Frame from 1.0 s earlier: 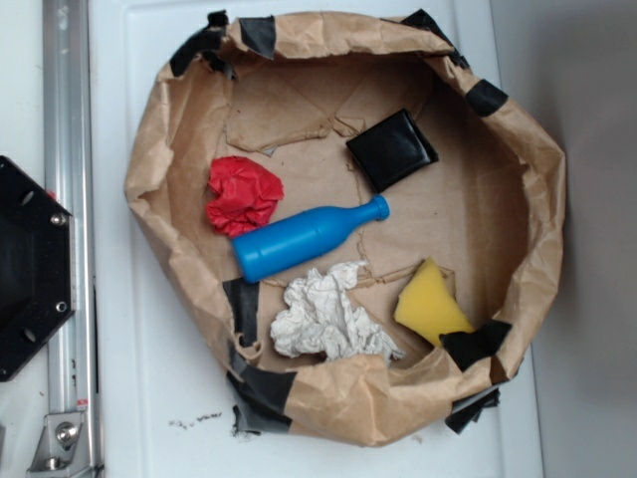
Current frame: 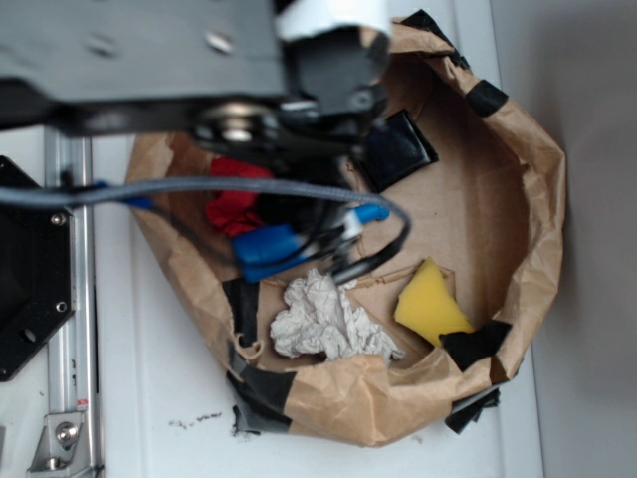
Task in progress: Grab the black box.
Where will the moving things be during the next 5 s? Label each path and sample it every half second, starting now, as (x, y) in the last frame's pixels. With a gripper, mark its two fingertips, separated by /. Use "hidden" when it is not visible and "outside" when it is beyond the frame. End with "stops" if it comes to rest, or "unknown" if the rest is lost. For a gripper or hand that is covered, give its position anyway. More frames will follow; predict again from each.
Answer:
black box: (391, 150) hidden hidden hidden hidden (378, 127) (378, 127) hidden (380, 124) (378, 121) (386, 119)
blue plastic bottle: (304, 238) (308, 232) (313, 226) (314, 227) (315, 227) (315, 227) (315, 227) (314, 227) (312, 228) (287, 230) (286, 231)
crumpled red paper: (243, 196) (243, 198) (243, 199) (245, 199) (245, 199) (245, 199) (245, 199) (245, 199) (245, 196) (236, 186) (234, 184)
black robot gripper: (328, 231)/(333, 149) (359, 211)/(358, 130) (390, 191)/(383, 112) (401, 190)/(396, 110) (376, 191)/(372, 110) (342, 197)/(348, 115) (383, 197)/(386, 115) (386, 204)/(374, 112) (362, 186)/(350, 98) (334, 179)/(328, 91) (352, 172)/(355, 87)

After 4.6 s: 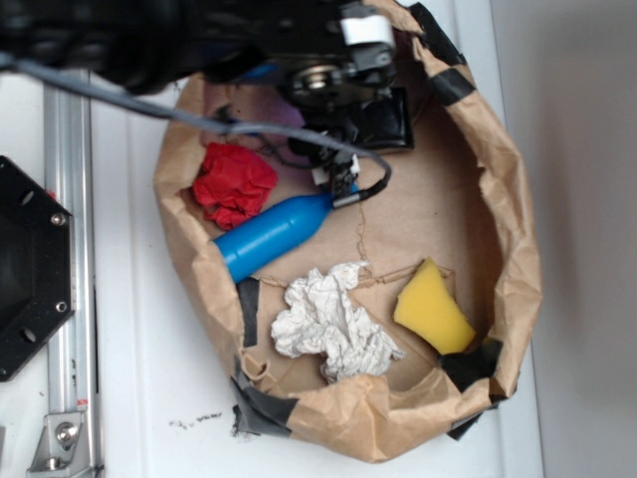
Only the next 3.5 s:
black box: (377, 121) (388, 119) (397, 119) (402, 123) (407, 125) (410, 124) (407, 118) (400, 112)
black robot gripper: (328, 177)/(323, 90) (358, 171)/(363, 87) (382, 170)/(387, 87) (397, 178)/(389, 94) (407, 184)/(390, 97) (407, 185)/(388, 93) (403, 176)/(385, 85) (369, 188)/(374, 95)

